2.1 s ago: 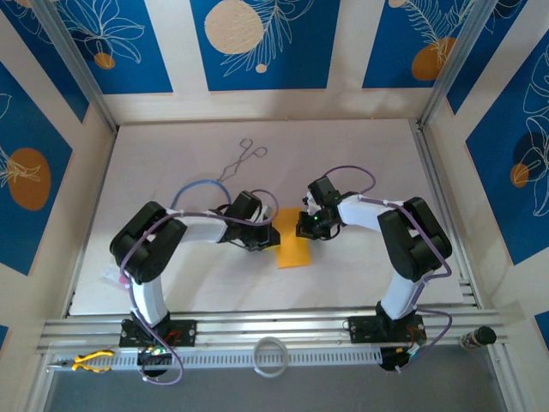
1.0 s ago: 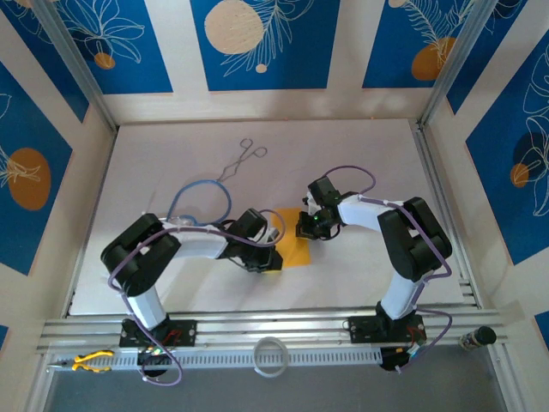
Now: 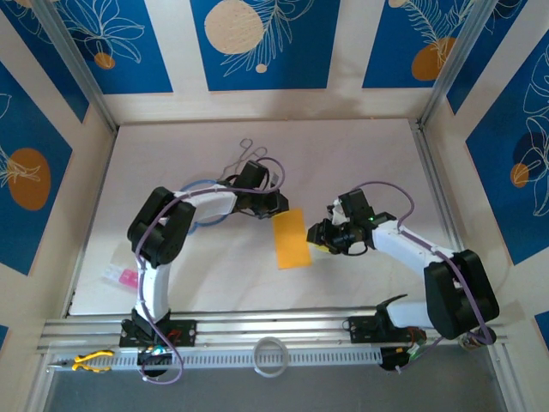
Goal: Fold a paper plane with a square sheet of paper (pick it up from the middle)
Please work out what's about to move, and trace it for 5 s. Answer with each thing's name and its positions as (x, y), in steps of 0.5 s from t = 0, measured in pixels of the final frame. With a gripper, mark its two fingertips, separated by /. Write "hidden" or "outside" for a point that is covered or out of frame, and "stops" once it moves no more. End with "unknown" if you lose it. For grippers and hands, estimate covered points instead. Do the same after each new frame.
robot's left gripper: (285, 211)/(288, 210) (281, 217)/(283, 215) (281, 216)/(284, 214) (277, 213)/(281, 211) (273, 217)/(276, 215) stops
robot's right gripper: (308, 241)/(316, 245) (304, 251)/(312, 256) (305, 255)/(315, 260) (306, 256)/(315, 261) (305, 256)/(315, 261) (305, 257)/(315, 262) (303, 254)/(312, 259) (305, 255)/(314, 260) (298, 253)/(308, 258) (300, 253)/(311, 258) (300, 257)/(310, 264)

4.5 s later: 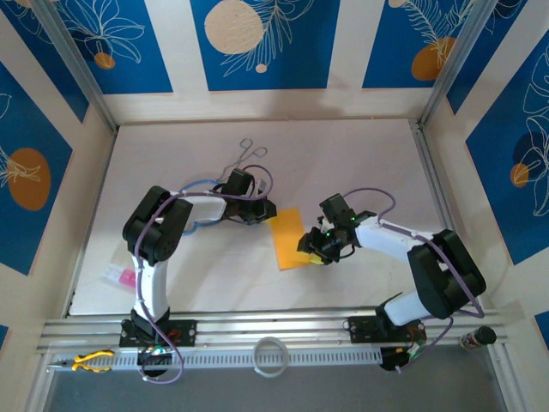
robot's right gripper: (301, 253)/(311, 258) (300, 257)/(310, 264) (297, 251)/(307, 257) (297, 252)/(306, 258) (298, 254)/(305, 259) (296, 254)/(303, 258) (295, 256)/(300, 259) (297, 260)/(303, 263) (291, 261)/(300, 267) (284, 268)/(295, 276) (284, 266)/(293, 275)

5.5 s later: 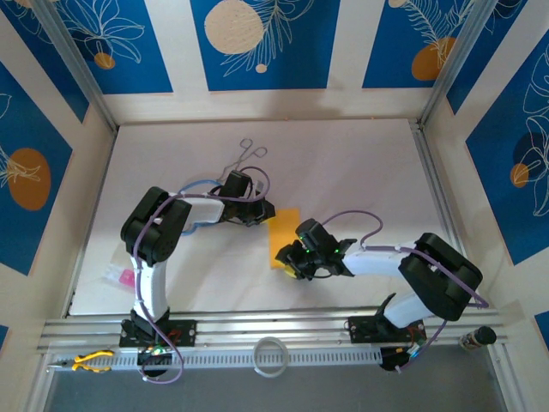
orange folded paper: (285, 238) (287, 234) (290, 232) (293, 228) stops
robot's right gripper: (279, 260)/(286, 268) (282, 253)/(290, 260) (288, 250)/(298, 257) (293, 244)/(304, 249) (298, 241)/(309, 246) (291, 235)/(303, 238) (316, 218)/(327, 223) (318, 226)/(327, 233) (316, 224)/(326, 231) (317, 224)/(327, 230) (312, 224)/(322, 230)

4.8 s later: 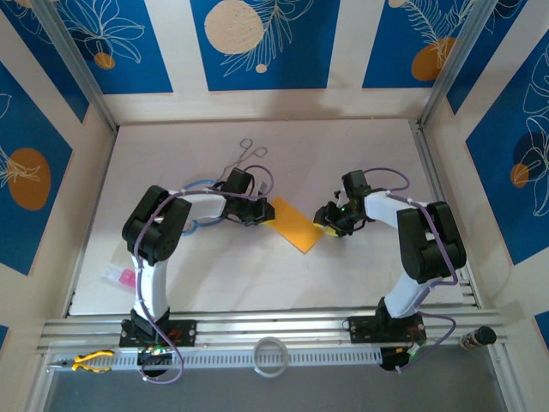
orange folded paper: (293, 225) (293, 225) (293, 225) (292, 225) (291, 227) (290, 232) stops
robot's right gripper: (316, 225)/(326, 231) (313, 222)/(323, 228) (316, 227)/(326, 232) (309, 227)/(320, 232) (306, 231)/(315, 235) (303, 246)/(310, 249) (306, 248)/(314, 251) (299, 242)/(309, 245) (293, 235)/(303, 238) (297, 235)/(306, 239) (299, 236)/(306, 240)

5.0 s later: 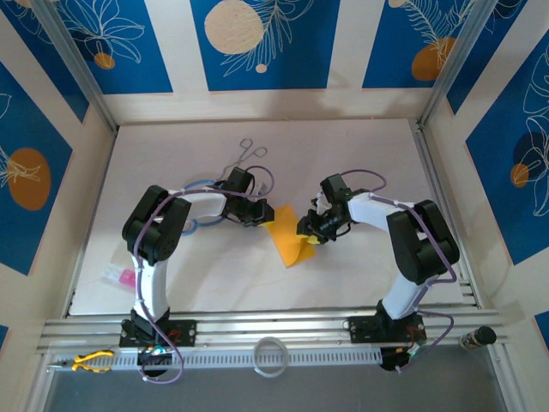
robot's left gripper: (272, 222)/(274, 221) (272, 222)/(274, 221) (272, 221)/(275, 220) (277, 210)/(282, 208) (283, 227)/(286, 226) (280, 232)/(282, 232) (280, 232)/(282, 232) (281, 231)/(284, 230) (281, 220)/(291, 222) (297, 247)/(305, 262) (300, 242)/(306, 255)
robot's right gripper: (299, 236)/(306, 239) (300, 238)/(308, 242) (304, 240)/(306, 241) (309, 245)/(309, 245) (301, 245)/(303, 246) (299, 242)/(302, 246) (297, 241)/(301, 245) (299, 241)/(300, 242) (305, 233)/(305, 233) stops

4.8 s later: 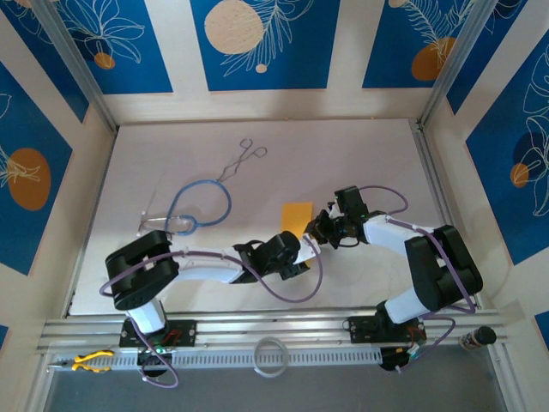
robot's left gripper: (299, 246)/(306, 262) (301, 245)/(304, 250) (300, 246)/(300, 247) (295, 243)/(296, 243) (302, 241)/(302, 241) (303, 241)/(303, 241) (299, 237)/(299, 237) (295, 237)/(296, 237) stops
robot's right gripper: (305, 234)/(306, 234) (306, 234)/(306, 235) (306, 235)/(308, 237) (317, 232)/(322, 237) (314, 250)/(314, 250) (311, 254)/(312, 254) (316, 254)/(316, 254) stops

